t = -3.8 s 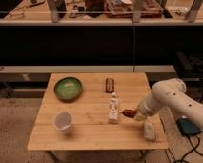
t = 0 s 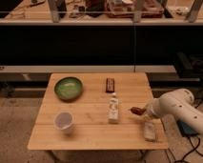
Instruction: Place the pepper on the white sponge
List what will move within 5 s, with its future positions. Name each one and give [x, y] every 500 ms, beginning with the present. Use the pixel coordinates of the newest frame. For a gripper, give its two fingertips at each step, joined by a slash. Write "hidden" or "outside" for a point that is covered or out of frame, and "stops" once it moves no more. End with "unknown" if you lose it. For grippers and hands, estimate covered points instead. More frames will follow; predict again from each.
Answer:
dark red pepper: [138, 111] [141, 112] [143, 115] [145, 117] [145, 118] [144, 118] [144, 119] [143, 118] [143, 118] [145, 119] [146, 121]
robot's right gripper: [142, 114]/[143, 109] [147, 112]/[147, 111] [149, 116]/[150, 115] [152, 119]/[152, 117] [149, 121]/[152, 114] [150, 123]/[152, 116] [148, 123]/[151, 116] [147, 122]/[150, 115] [148, 120]/[150, 115] [150, 121]/[151, 119] [151, 122]/[152, 121]

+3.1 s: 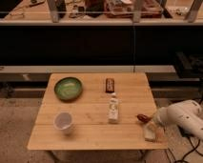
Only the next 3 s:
dark red pepper: [144, 119] [143, 118] [143, 118] [146, 120] [146, 121] [146, 123] [147, 124]
robot's right gripper: [148, 122]/[151, 115] [147, 122]/[150, 115] [148, 119]/[149, 116] [151, 121]/[151, 120] [151, 122]/[152, 121] [150, 128]/[153, 119] [149, 133]/[155, 116]

